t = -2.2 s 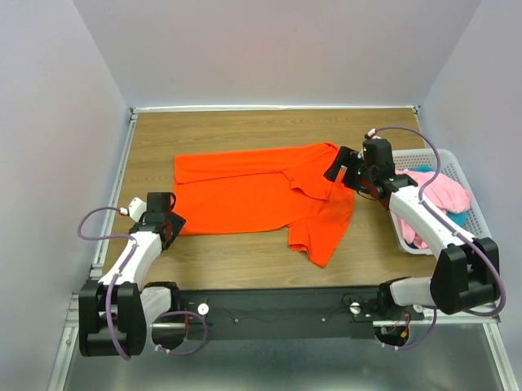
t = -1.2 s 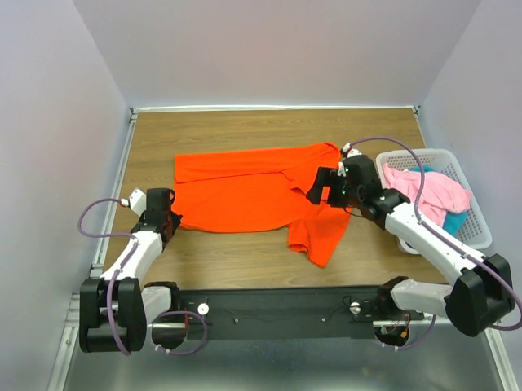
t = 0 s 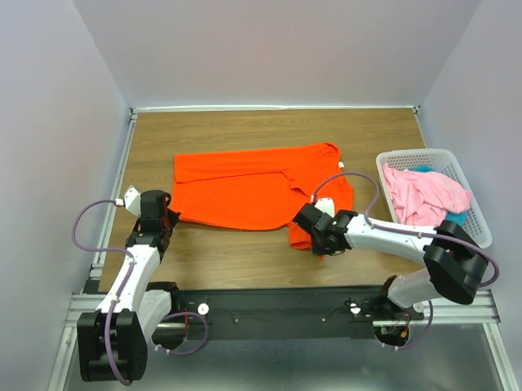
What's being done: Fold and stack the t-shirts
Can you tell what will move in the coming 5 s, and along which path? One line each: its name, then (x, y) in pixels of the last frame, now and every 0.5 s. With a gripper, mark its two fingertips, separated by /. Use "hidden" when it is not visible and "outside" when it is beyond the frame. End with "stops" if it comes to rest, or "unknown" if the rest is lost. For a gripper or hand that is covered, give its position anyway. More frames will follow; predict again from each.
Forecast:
orange t-shirt: (268, 194) (263, 186) (262, 180) (262, 177) (261, 177) (260, 177) (261, 176) (263, 171) (268, 174) (282, 189) (282, 189)
robot's left gripper: (171, 213)/(171, 213) (171, 208)/(171, 208) (171, 196)/(171, 196) (170, 188)/(170, 188) (168, 188)/(173, 182) (161, 181)/(179, 162) (185, 165)/(204, 151) (203, 174)/(223, 164) (242, 208)/(263, 200) (270, 236)/(292, 230) (259, 226)/(283, 221)
robot's right gripper: (321, 250)/(321, 250) (321, 206)/(321, 206) (321, 174)/(321, 174) (324, 160)/(324, 160) (318, 153)/(318, 153) (303, 153)/(328, 152) (300, 180)/(324, 182) (302, 160)/(324, 162) (284, 141)/(303, 138) (278, 135)/(296, 130) (285, 115)/(305, 110)

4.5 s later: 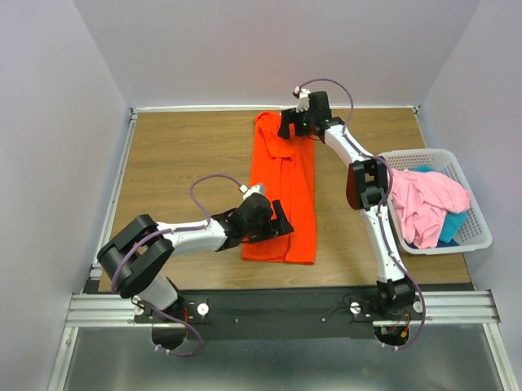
orange t-shirt: (282, 189) (282, 189) (282, 189) (282, 189) (282, 189) (282, 191) (282, 193) (283, 187) (283, 174) (284, 168) (284, 165)
robot's left gripper: (270, 235)/(292, 229) (264, 224)/(287, 219) (240, 255)/(261, 250) (247, 257)/(252, 255) (251, 255)/(251, 255) (251, 256)/(251, 256) (255, 265)/(255, 265) (261, 231)/(261, 231) (255, 185)/(255, 185) (258, 165)/(258, 165) (260, 156)/(260, 156)
robot's right gripper: (278, 135)/(296, 130) (281, 118)/(301, 113) (310, 180)/(332, 185) (313, 196)/(334, 202) (299, 253)/(321, 250) (306, 260)/(310, 259) (307, 269)/(307, 269) (309, 233)/(309, 233) (313, 196)/(313, 196) (312, 175)/(312, 175) (311, 168)/(311, 168)

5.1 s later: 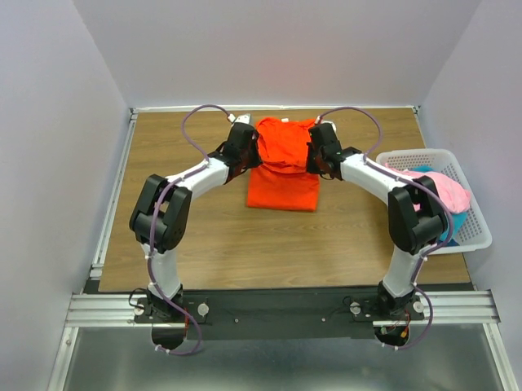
orange t-shirt: (284, 165) (283, 164) (283, 164) (283, 164) (284, 161) (288, 155) (288, 155) (288, 155) (288, 155) (287, 156) (284, 163)
robot's left gripper: (259, 158)/(259, 158) (253, 159)/(259, 158) (241, 160)/(263, 156) (225, 198)/(248, 192) (223, 206)/(245, 199) (229, 206)/(251, 199) (250, 198)/(264, 194) (262, 198)/(262, 198) (261, 198)/(261, 198) (261, 199)/(261, 199) (254, 206)/(254, 206)
robot's right gripper: (310, 168)/(310, 168) (308, 167)/(309, 167) (294, 163)/(318, 163) (274, 181)/(295, 179) (273, 160)/(295, 158) (280, 142)/(303, 142) (315, 169)/(338, 177) (322, 168)/(345, 178) (317, 187)/(336, 195) (318, 194)/(325, 197) (317, 203)/(317, 203)

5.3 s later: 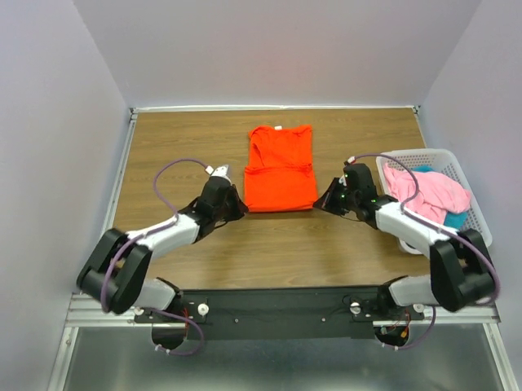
orange t-shirt: (281, 169) (277, 185) (276, 188) (275, 192) (274, 187) (274, 181) stops
robot's left gripper: (247, 208)/(247, 208) (237, 199)/(237, 199) (237, 195)/(237, 195) (237, 174)/(237, 174) (235, 155)/(235, 155) (243, 150)/(243, 150) (231, 150)/(253, 144) (240, 155)/(262, 151) (250, 180)/(271, 177) (244, 171)/(266, 167) (205, 190)/(229, 180)
robot's right gripper: (315, 205)/(315, 205) (316, 207)/(316, 207) (318, 199)/(318, 199) (313, 178)/(313, 178) (310, 163)/(310, 163) (312, 164)/(312, 164) (307, 154)/(321, 163) (289, 159)/(307, 166) (281, 177)/(298, 184) (285, 169)/(304, 173) (298, 176)/(320, 178)

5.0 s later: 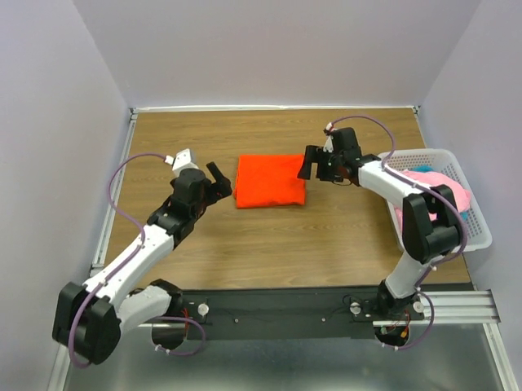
orange t-shirt: (271, 181) (274, 177) (277, 173) (302, 158) (348, 136) (374, 129) (382, 129) stops
robot's left gripper: (205, 190)/(229, 180) (199, 200)/(222, 190) (199, 203)/(223, 193) (199, 201)/(223, 191) (200, 198)/(224, 189) (198, 190)/(223, 181) (199, 187)/(223, 178) (198, 185)/(223, 175) (197, 185)/(221, 176) (191, 190)/(215, 179) (181, 190)/(205, 178)
robot's right gripper: (298, 176)/(320, 178) (291, 182)/(308, 183) (295, 178)/(295, 178) (329, 146)/(329, 146) (369, 128)/(369, 128) (395, 119)/(395, 119) (391, 117)/(415, 109) (378, 102)/(406, 97) (339, 155)/(367, 158) (346, 186)/(370, 195) (353, 183)/(375, 193)

